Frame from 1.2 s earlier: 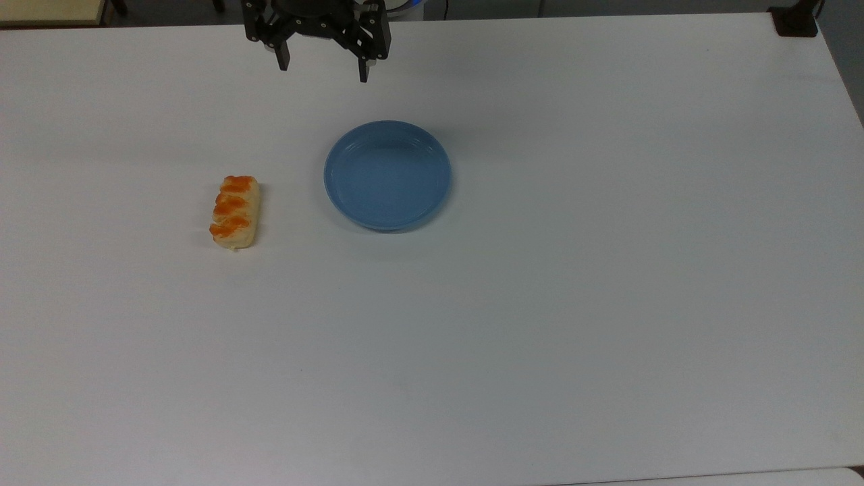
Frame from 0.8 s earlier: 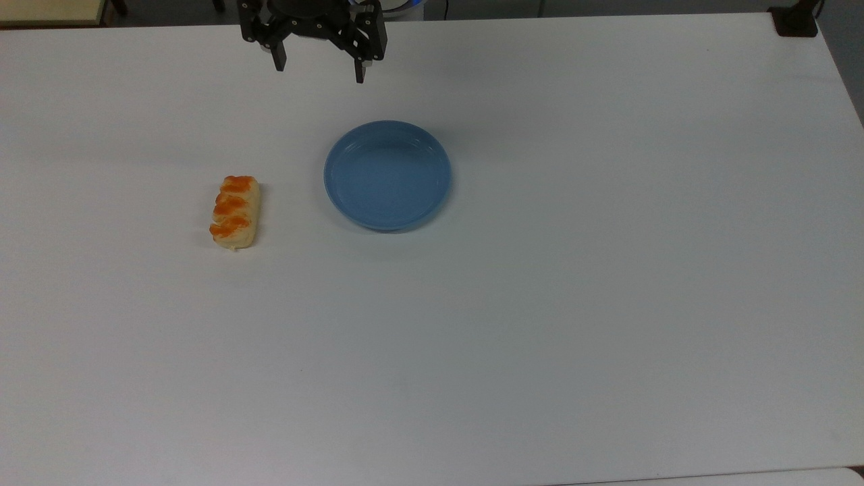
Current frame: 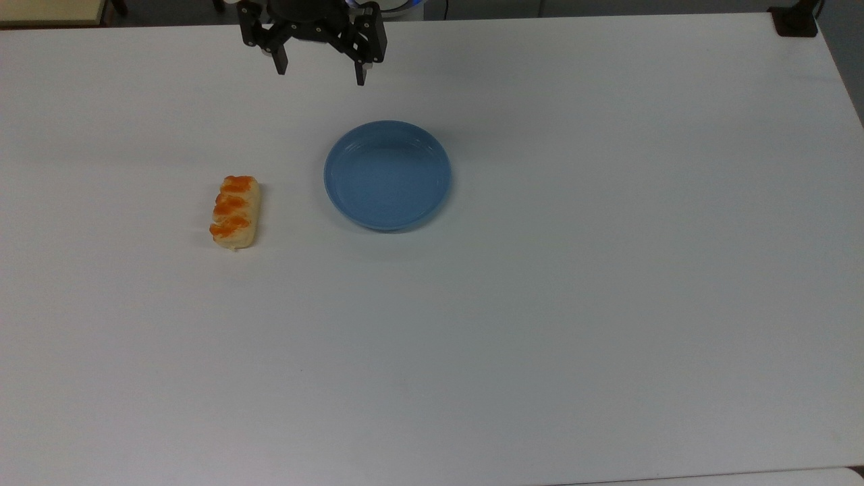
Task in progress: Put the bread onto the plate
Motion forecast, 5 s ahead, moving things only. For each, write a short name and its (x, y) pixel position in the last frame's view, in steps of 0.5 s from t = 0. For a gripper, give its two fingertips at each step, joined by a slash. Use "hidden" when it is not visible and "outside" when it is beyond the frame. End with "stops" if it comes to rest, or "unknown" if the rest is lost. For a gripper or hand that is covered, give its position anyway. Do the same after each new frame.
golden toasted bread: (235, 212) (235, 212) (235, 212) (236, 212) (232, 212) (232, 174) (362, 160) (402, 161) (400, 169) stops
black robot gripper: (282, 73)/(360, 85) (245, 134)/(319, 144) (203, 207)/(270, 215) (221, 218)/(281, 224) (221, 214)/(244, 218) (221, 178)/(247, 184) (350, 163)/(375, 165) (389, 166)/(415, 163) (375, 165)/(419, 164) (339, 109)/(412, 113) (311, 50)/(391, 55)

